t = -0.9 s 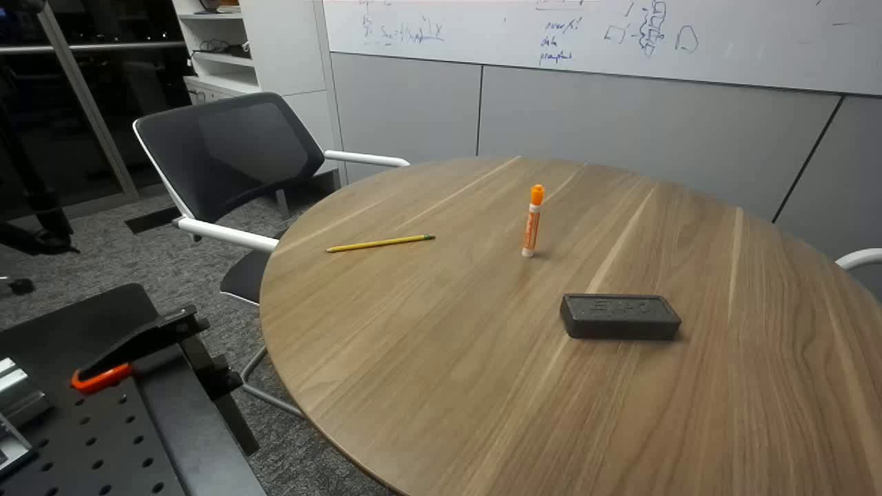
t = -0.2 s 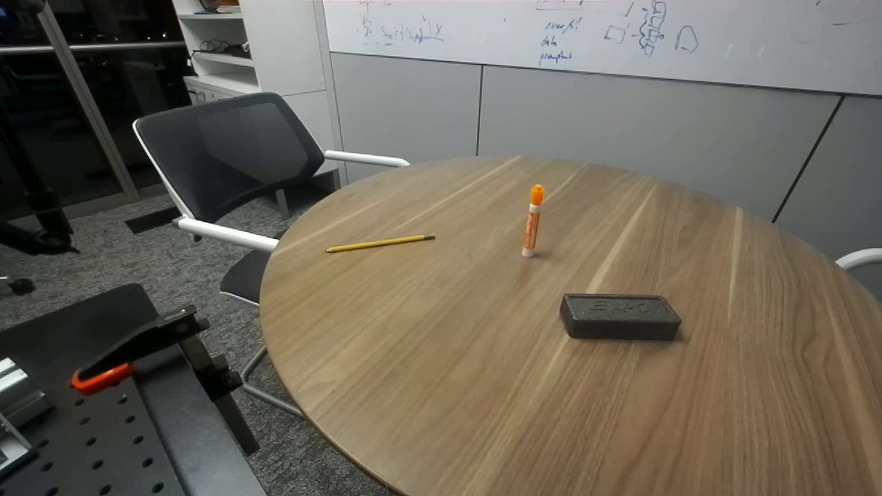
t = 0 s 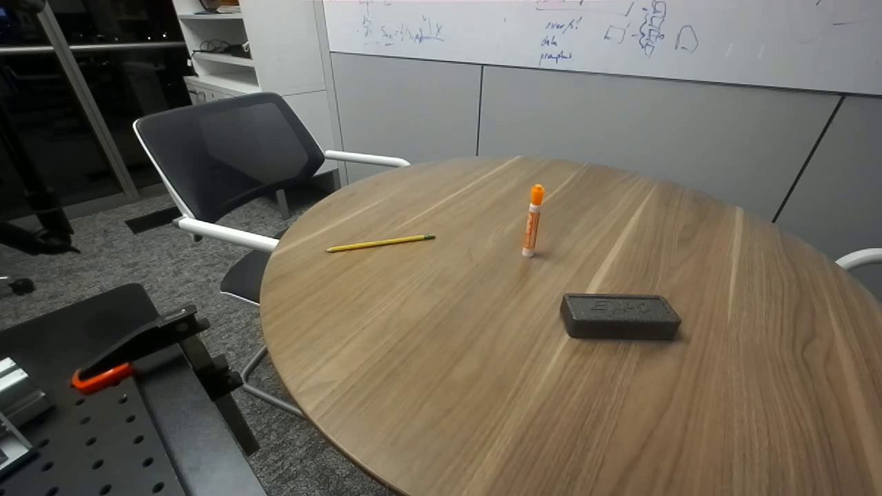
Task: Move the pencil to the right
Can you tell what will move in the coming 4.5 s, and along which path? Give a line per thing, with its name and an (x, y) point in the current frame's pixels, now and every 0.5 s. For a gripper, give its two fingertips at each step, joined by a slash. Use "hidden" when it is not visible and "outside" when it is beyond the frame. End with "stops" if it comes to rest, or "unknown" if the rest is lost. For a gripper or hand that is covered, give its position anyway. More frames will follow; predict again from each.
yellow pencil: (380, 244) (380, 244) (380, 244) (380, 244) (380, 244) (380, 244) (380, 244) (380, 243) (380, 230) (379, 218)
gripper: outside outside (320, 66)/(302, 54) (355, 157)/(347, 135) (385, 220)/(379, 195) (374, 244)/(371, 219) (372, 249)/(370, 225) (377, 247)/(377, 236) (380, 240)/(380, 238) (381, 221)/(381, 219)

